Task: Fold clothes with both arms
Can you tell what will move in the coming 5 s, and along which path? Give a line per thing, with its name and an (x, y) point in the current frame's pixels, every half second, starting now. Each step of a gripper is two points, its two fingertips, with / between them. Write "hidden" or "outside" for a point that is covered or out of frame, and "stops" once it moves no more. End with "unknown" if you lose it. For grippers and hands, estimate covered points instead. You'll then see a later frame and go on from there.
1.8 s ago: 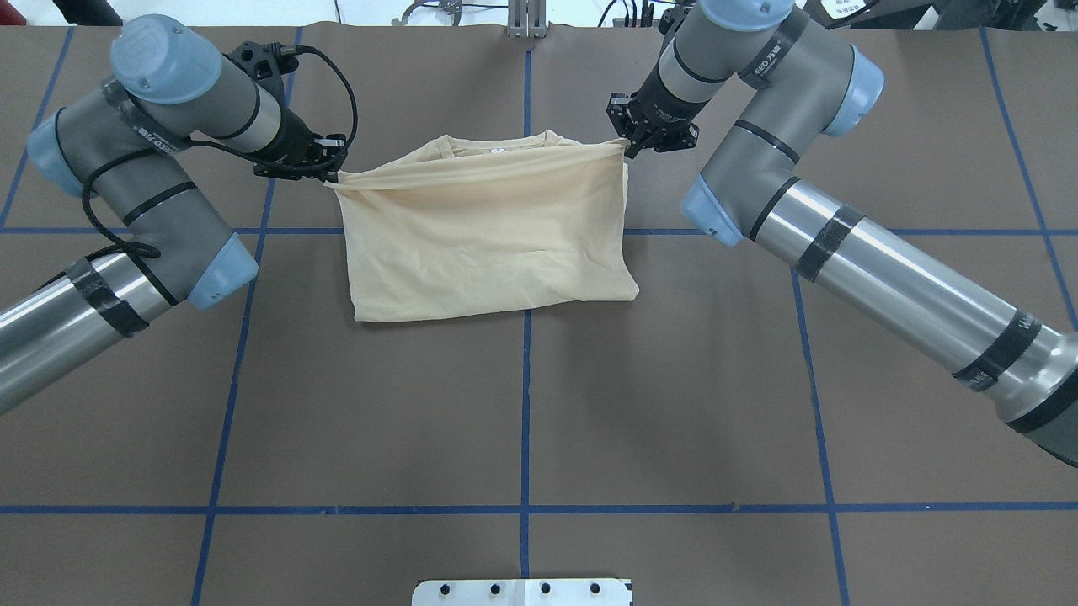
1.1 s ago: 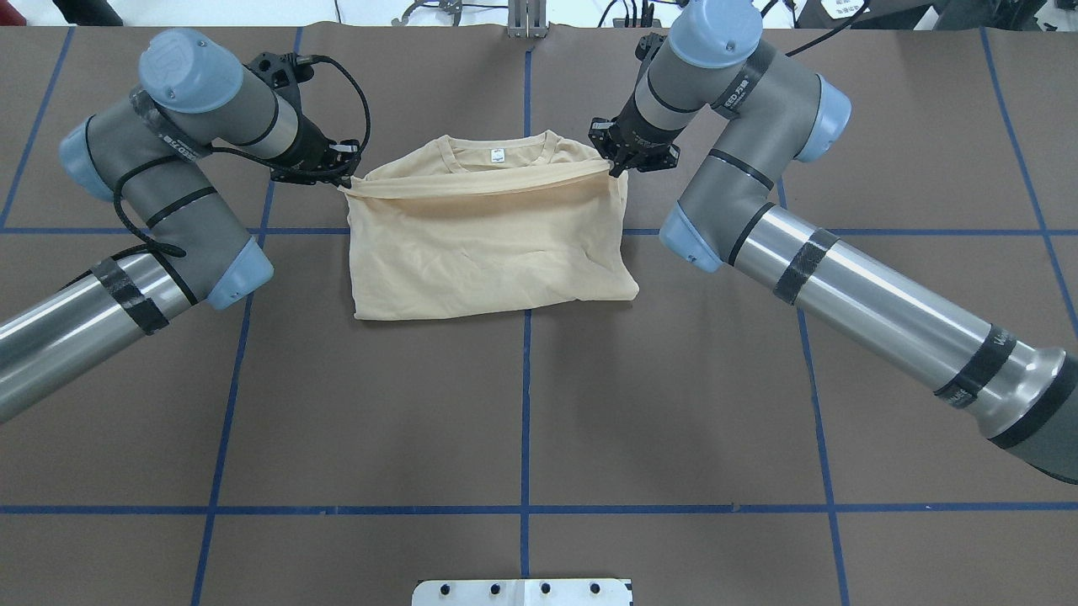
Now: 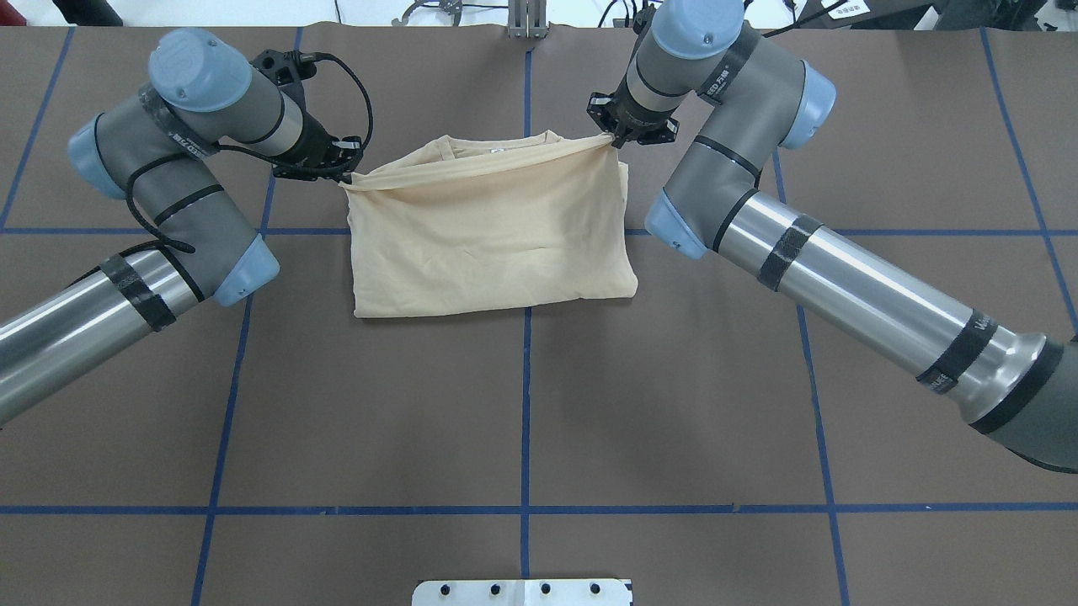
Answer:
robot's left gripper: (346, 179)/(348, 179) (348, 174)/(350, 174) (332, 168)/(362, 162) (313, 159)/(370, 146) (309, 158)/(368, 145) (309, 156)/(368, 143) (299, 157)/(359, 144) stops
robot's right gripper: (616, 143)/(617, 144) (612, 143)/(613, 143) (609, 146)/(610, 146) (602, 144)/(643, 159) (626, 186)/(678, 212) (620, 232)/(671, 257) (603, 246)/(656, 270) (588, 262)/(641, 285) (593, 268)/(643, 288) (603, 271)/(631, 282) (613, 271)/(614, 272)

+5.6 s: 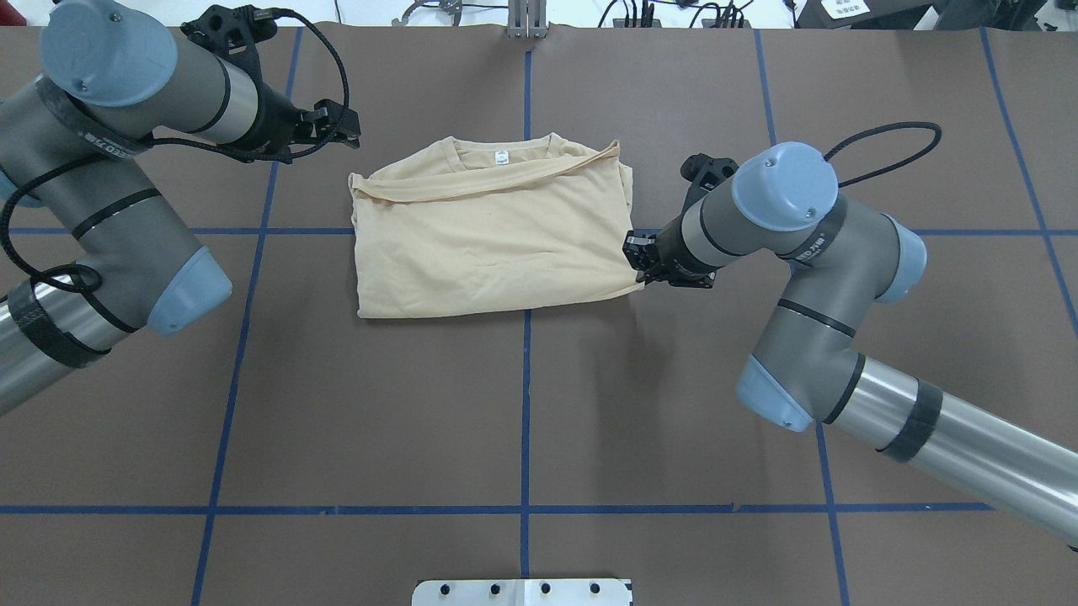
cream T-shirt: (495, 232) (548, 267) (600, 301) (640, 354) (678, 439) (688, 462) stops
robot's left gripper: (293, 155)/(355, 142) (293, 155)/(355, 142) (292, 157)/(354, 144) (285, 162)/(346, 149) (284, 162)/(345, 149) (284, 162)/(345, 149) (298, 168)/(359, 155) (395, 278)/(456, 258) (442, 373)/(499, 353) (472, 436)/(528, 419) (488, 443)/(542, 428)
robot's right gripper: (643, 279)/(644, 280) (701, 305)/(702, 305) (754, 377)/(755, 377) (757, 510)/(758, 510) outside outside (760, 567)/(823, 582) (749, 424)/(812, 441) (769, 361)/(828, 368) (770, 340)/(828, 344) (766, 334)/(824, 337)

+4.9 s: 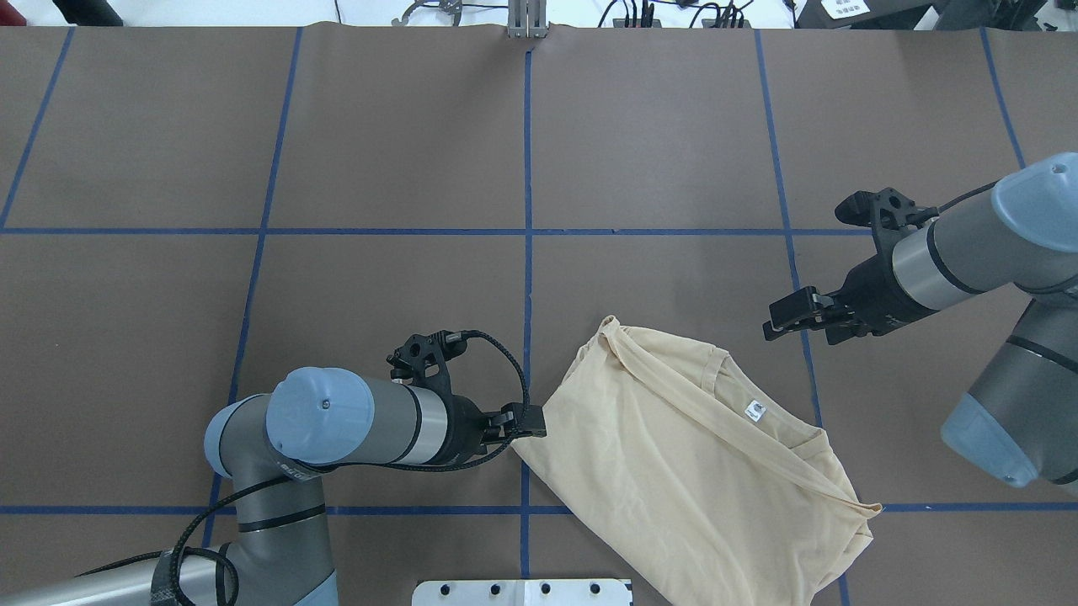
robot's left gripper: (487, 443)/(542, 428) (493, 443)/(542, 429) (507, 439)/(553, 426) (512, 433)/(558, 421) (506, 433)/(552, 421) (507, 434)/(553, 423) (509, 435)/(554, 423) (508, 436)/(553, 425) (509, 437)/(554, 425) (510, 440)/(555, 429) (514, 445)/(554, 435)

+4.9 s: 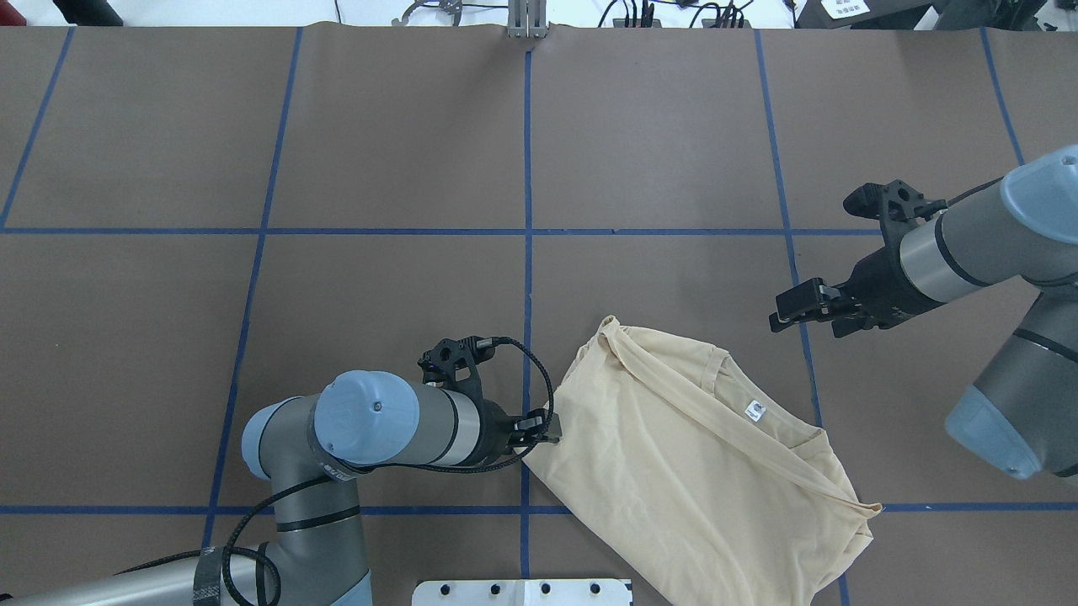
cream T-shirt: (694, 466) (694, 466) (697, 468) (690, 463) (661, 441) (634, 417) (607, 393) (582, 368) (569, 345) (563, 333) (558, 321)
robot's left gripper: (512, 445)/(554, 434) (533, 442)/(544, 439) (538, 448)/(540, 447) (524, 412)/(526, 411) (503, 368)/(504, 368) (485, 325)/(486, 325) (476, 286)/(478, 285) (471, 245)/(473, 244) (473, 216)/(474, 216) (485, 201)/(487, 200) (482, 188)/(484, 188)
robot's right gripper: (773, 326)/(831, 331) (774, 325)/(832, 330) (776, 325)/(834, 330) (779, 322)/(836, 327) (780, 320)/(838, 326) (779, 319)/(837, 325) (778, 318)/(835, 324) (778, 318)/(835, 324) (780, 315)/(838, 321) (785, 309)/(843, 316) (789, 308)/(847, 315)

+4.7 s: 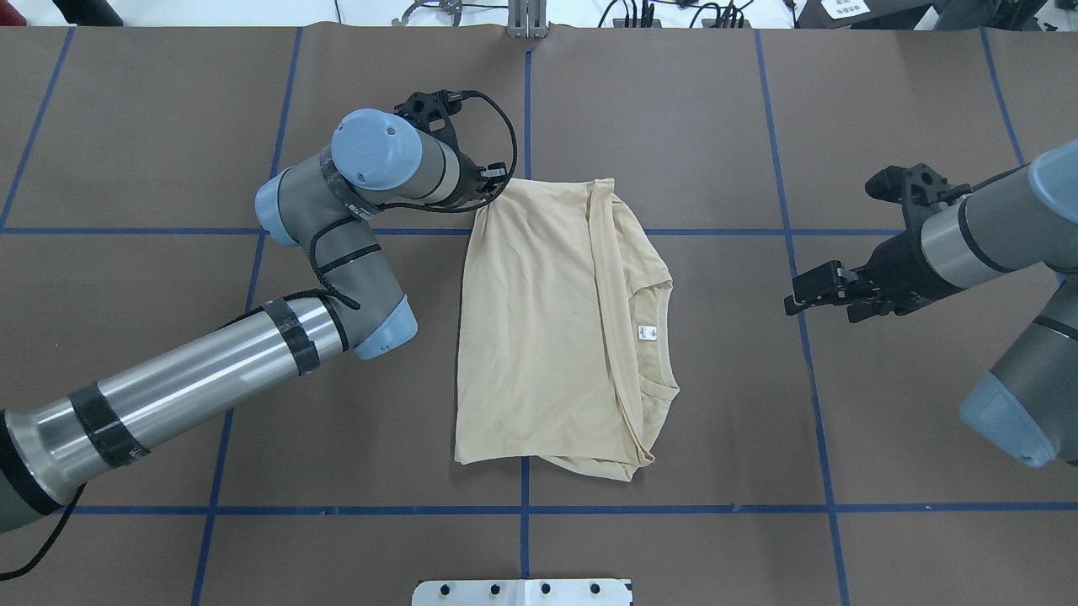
robot's left gripper: (486, 194)/(487, 194) (480, 183)/(481, 183) (478, 180)/(481, 179) (450, 168)/(496, 156) (391, 171)/(446, 161) (319, 184)/(378, 181) (309, 187)/(368, 184) (311, 190)/(369, 187) stops
robot's right gripper: (787, 309)/(845, 315) (789, 308)/(847, 315) (785, 305)/(843, 312) (757, 293)/(815, 299) (696, 299)/(757, 300) (620, 331)/(686, 325) (605, 378)/(669, 368) (607, 399)/(669, 388) (612, 401)/(674, 391) (619, 398)/(681, 388) (635, 402)/(697, 392)

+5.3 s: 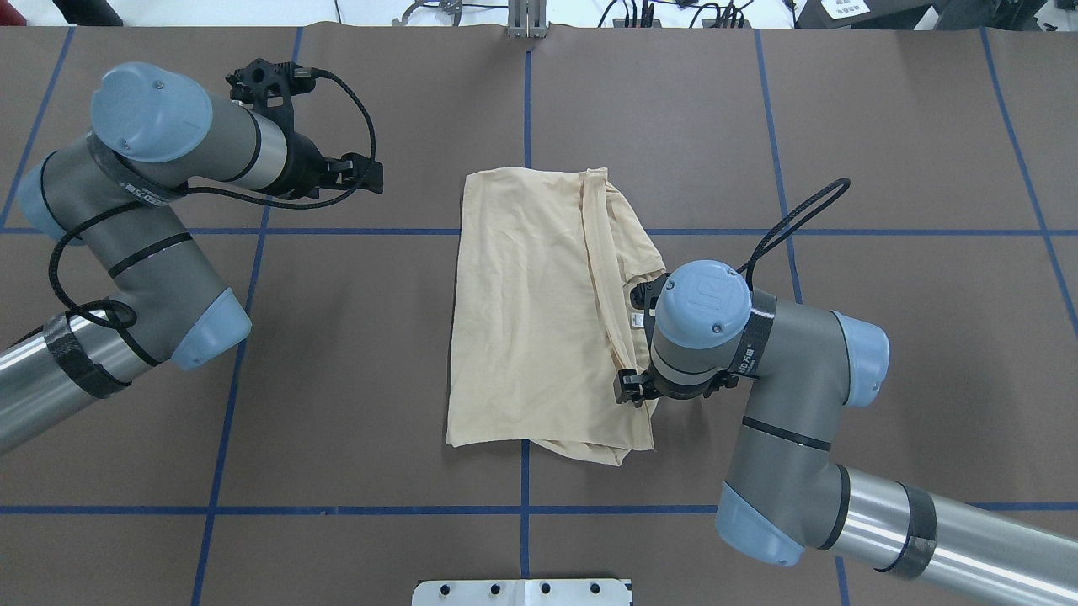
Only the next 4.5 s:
robot's right gripper: (639, 402)/(701, 392) (656, 404)/(719, 395) (656, 383)/(719, 374) (613, 315)/(676, 303) (601, 293)/(659, 279) (623, 279)/(679, 265) (655, 268)/(712, 254) (659, 245)/(717, 232) (636, 237)/(695, 225) (612, 224)/(670, 212)

